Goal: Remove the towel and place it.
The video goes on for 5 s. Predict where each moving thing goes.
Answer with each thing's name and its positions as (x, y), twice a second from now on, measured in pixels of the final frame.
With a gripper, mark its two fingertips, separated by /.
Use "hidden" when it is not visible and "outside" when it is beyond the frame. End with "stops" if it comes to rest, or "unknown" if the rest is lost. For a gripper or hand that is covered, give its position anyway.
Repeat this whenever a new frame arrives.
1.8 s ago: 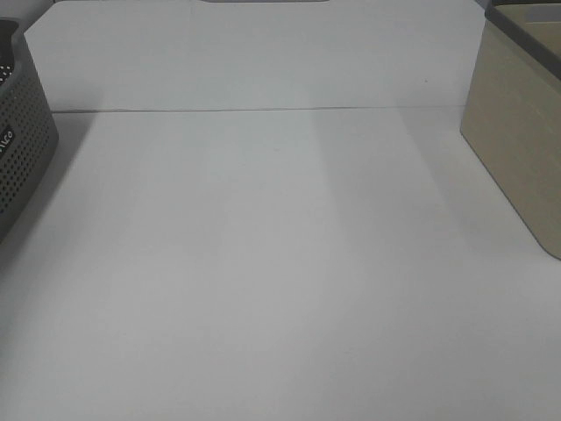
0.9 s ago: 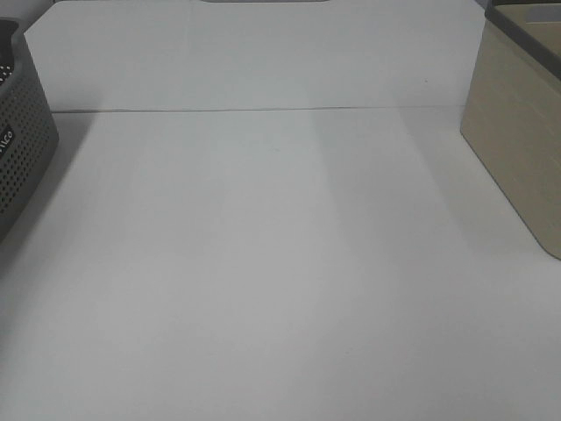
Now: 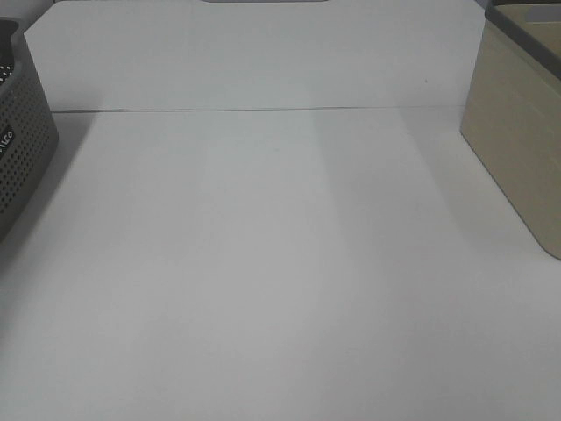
dark grey towel: hidden hidden hidden hidden hidden (107, 90) (168, 91) (178, 91) (184, 92) (211, 90) (275, 89)
right gripper: outside outside outside outside outside (404, 161)/(407, 153) (287, 161)/(291, 153) (250, 156)/(258, 150) (267, 147)/(273, 145) (310, 130)/(314, 127) (391, 90)/(392, 85)

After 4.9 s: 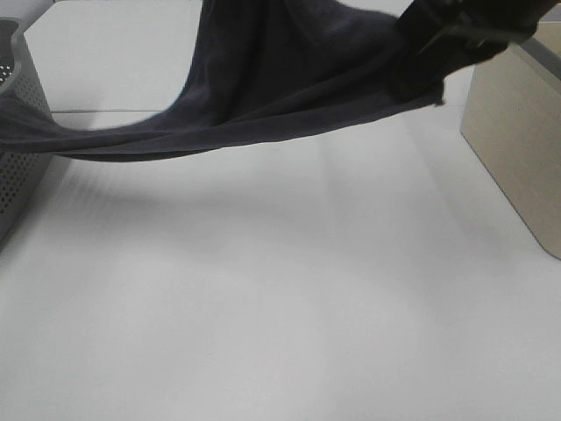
dark grey towel: (259, 81) (320, 112) (325, 105) (289, 91) (243, 84) (244, 74) (252, 67) (261, 69) (270, 71) (274, 73) (279, 70)

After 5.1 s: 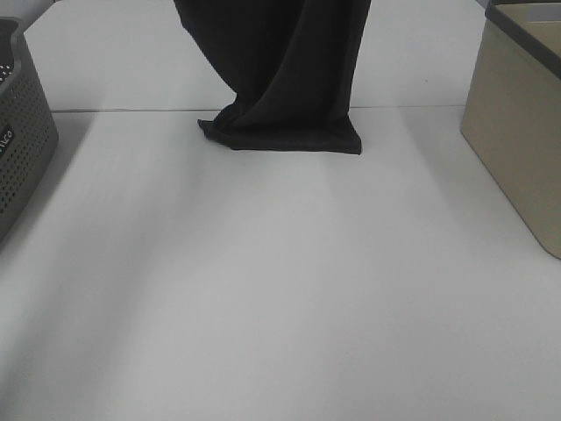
dark grey towel: (282, 68) (261, 72) (235, 92) (219, 115) (232, 123) (228, 121) (220, 111) (248, 90) (280, 65) (283, 67) (285, 69)

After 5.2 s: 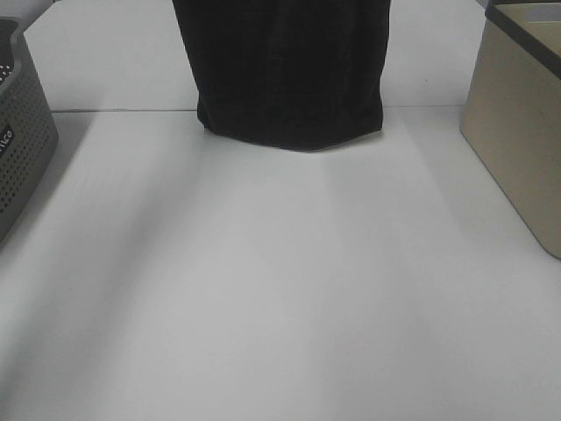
dark grey towel: (286, 70) (276, 70) (267, 71) (254, 72) (246, 76) (240, 80) (245, 89) (254, 115) (259, 196) (264, 278) (265, 296)

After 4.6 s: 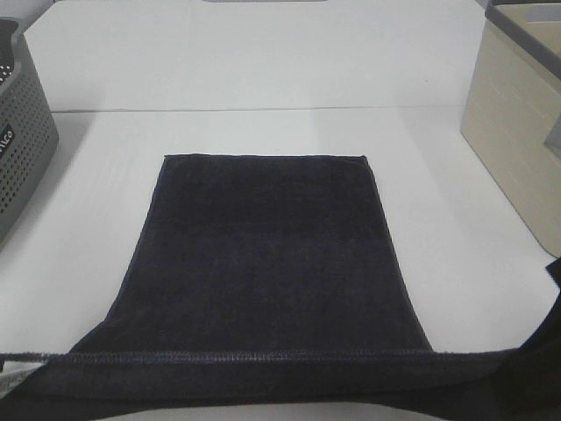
left gripper: outside outside outside outside outside outside outside outside outside (90, 161)/(149, 163) (115, 163)/(168, 163)
right gripper: (493, 379)/(498, 386) outside outside outside outside outside outside outside outside (421, 142)/(475, 157) (385, 138)/(432, 150)

